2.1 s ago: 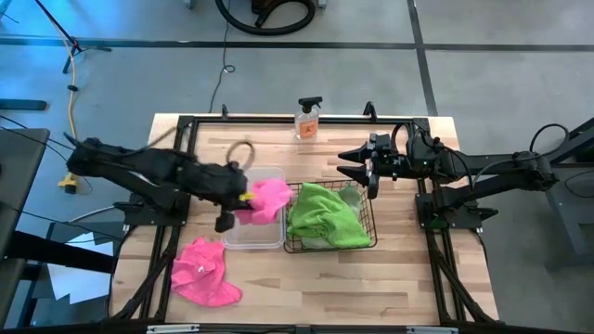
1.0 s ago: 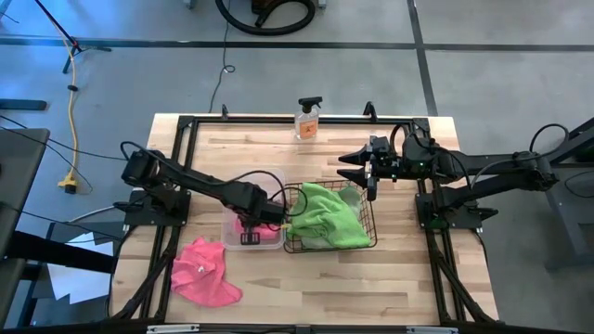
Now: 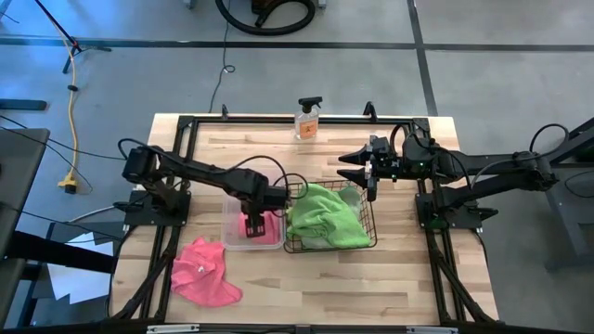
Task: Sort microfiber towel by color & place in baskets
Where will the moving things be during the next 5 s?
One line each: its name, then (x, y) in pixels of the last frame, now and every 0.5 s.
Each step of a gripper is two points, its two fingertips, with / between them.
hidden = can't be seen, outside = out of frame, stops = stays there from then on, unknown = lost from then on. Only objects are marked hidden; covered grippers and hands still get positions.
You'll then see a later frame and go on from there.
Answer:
pink microfiber towel: (203, 275) (203, 275) (203, 275) (203, 275) (203, 275) (203, 275) (204, 275) (205, 275) (207, 275) (223, 273) (242, 271)
robot's left gripper: (254, 210)/(256, 222) (259, 194)/(260, 207) (240, 144)/(242, 156) (235, 162)/(234, 178) (228, 213)/(226, 223) (194, 271)/(194, 283) (195, 268)/(198, 281) (198, 272)/(202, 284) (202, 277)/(206, 288) (204, 285)/(204, 285) (206, 297)/(206, 297)

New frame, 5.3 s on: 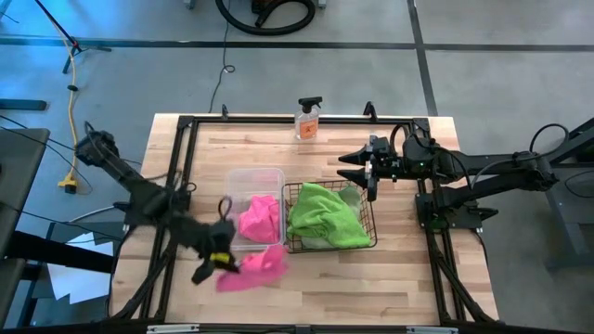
pink microfiber towel: (254, 270) (277, 200) (279, 182) (271, 189) (264, 193) (259, 204) (259, 212) (259, 216) stops
robot's left gripper: (238, 274)/(238, 274) (265, 200)/(265, 200) (259, 187)/(259, 187) (249, 185)/(249, 185) (248, 194)/(248, 194) (246, 201)/(246, 201) (250, 203)/(250, 203) (253, 208)/(253, 208) (253, 214)/(253, 214) (252, 219)/(252, 219) (255, 217)/(254, 225)

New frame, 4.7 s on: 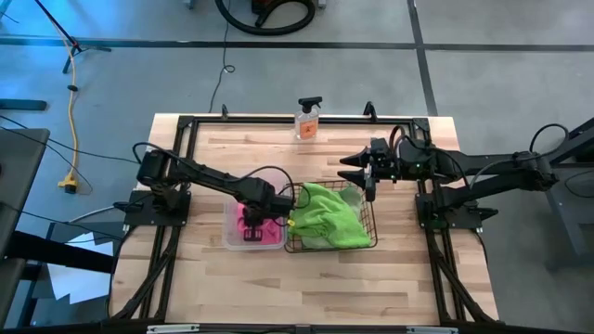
robot's left gripper: (252, 218)/(252, 220) (257, 212)/(256, 224) (257, 190)/(258, 204) (263, 163)/(264, 177) (244, 151)/(243, 165) (232, 159)/(231, 166) (221, 168)/(221, 168) (218, 173)/(218, 173) (225, 179)/(225, 179) (229, 182)/(229, 182) (234, 188)/(234, 188)
robot's right gripper: (338, 173)/(340, 162) (338, 174)/(340, 163) (338, 173)/(340, 163) (338, 173)/(340, 163) (337, 171)/(339, 161) (338, 172)/(337, 161) (338, 164)/(338, 154) (339, 163)/(339, 154) (339, 163)/(339, 154) (344, 161)/(343, 151) (371, 159)/(369, 148)

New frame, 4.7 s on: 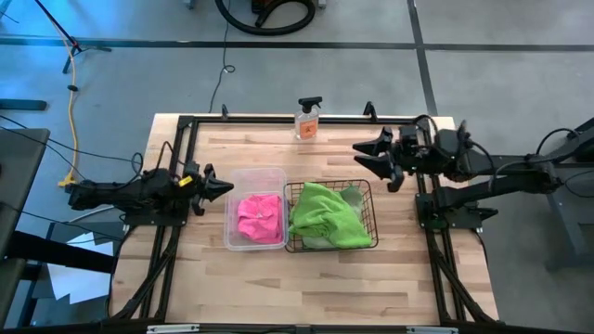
robot's right gripper: (352, 158)/(351, 148) (385, 163)/(383, 151) (422, 175)/(417, 163) (416, 190)/(409, 178) (402, 195)/(396, 184) (385, 193)/(383, 187) (375, 193)/(375, 192) stops

